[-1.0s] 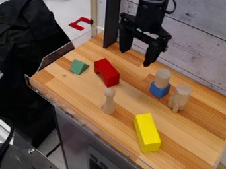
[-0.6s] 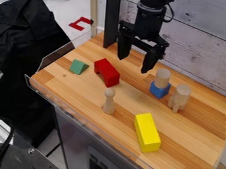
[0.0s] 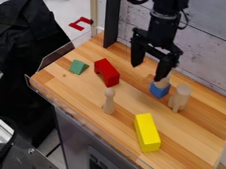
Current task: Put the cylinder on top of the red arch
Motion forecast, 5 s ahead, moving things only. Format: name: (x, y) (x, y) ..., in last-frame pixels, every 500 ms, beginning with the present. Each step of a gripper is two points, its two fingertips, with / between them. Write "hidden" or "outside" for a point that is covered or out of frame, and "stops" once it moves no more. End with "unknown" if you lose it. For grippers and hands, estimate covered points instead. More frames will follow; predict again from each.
wooden cylinder: (162, 78) (162, 78) (162, 78) (162, 78) (162, 78) (162, 78) (157, 73) (145, 62) (122, 46) (89, 32) (79, 38)
black robot gripper: (136, 65)/(158, 80) (140, 71)/(161, 86) (142, 70)/(163, 84) (143, 70)/(164, 84) (145, 72)/(165, 86) (148, 73)/(165, 85) (146, 70)/(159, 78) (133, 59)/(146, 66) (113, 43)/(123, 50) (80, 28)/(86, 35) (71, 34)/(74, 41)

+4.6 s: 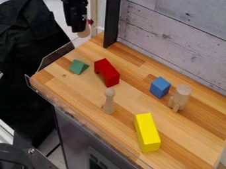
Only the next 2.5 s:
wooden cylinder: (82, 29) (79, 40) (82, 50) (95, 55) (101, 55) (103, 54)
black robot gripper: (73, 25)/(78, 31) (70, 37)/(73, 43) (74, 46)/(76, 53) (86, 50)/(89, 58) (94, 50)/(97, 58) (95, 49)/(100, 56)

